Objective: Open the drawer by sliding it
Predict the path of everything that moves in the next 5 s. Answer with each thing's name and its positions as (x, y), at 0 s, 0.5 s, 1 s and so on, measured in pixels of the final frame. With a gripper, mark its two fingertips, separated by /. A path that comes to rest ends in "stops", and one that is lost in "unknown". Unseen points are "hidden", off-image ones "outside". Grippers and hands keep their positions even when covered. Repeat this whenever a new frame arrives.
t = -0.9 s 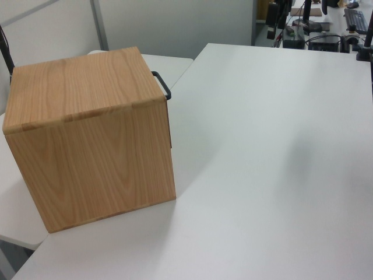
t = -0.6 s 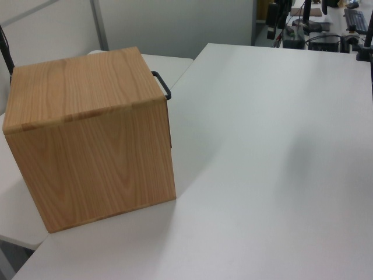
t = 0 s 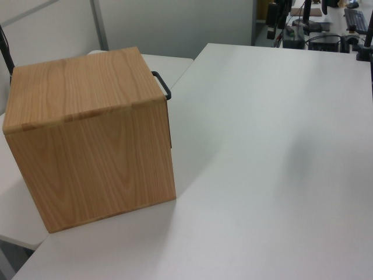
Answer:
gripper: (280, 30)/(271, 39) (280, 30)/(270, 39) (283, 35)/(263, 41) (258, 50)/(234, 50) (222, 44)/(197, 29) (184, 55)/(172, 46) (174, 71)/(166, 65) (170, 82)/(162, 76) (164, 92)/(157, 87) (161, 90)/(158, 87) (167, 89)/(163, 86)

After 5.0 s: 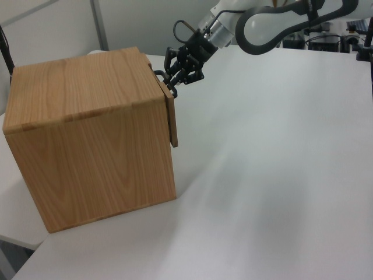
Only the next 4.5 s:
wooden drawer with black handle: (111, 107) (122, 105) (136, 102) (152, 99) (168, 97) (177, 94) stops
gripper: (167, 89)/(163, 86) (175, 87)/(171, 85) (192, 83)/(188, 81) (206, 81)/(202, 80) (222, 78)/(218, 78) (236, 78)/(226, 76) (246, 68)/(224, 64) (258, 42)/(236, 36) (284, 31)/(263, 32) (283, 26)/(276, 35)

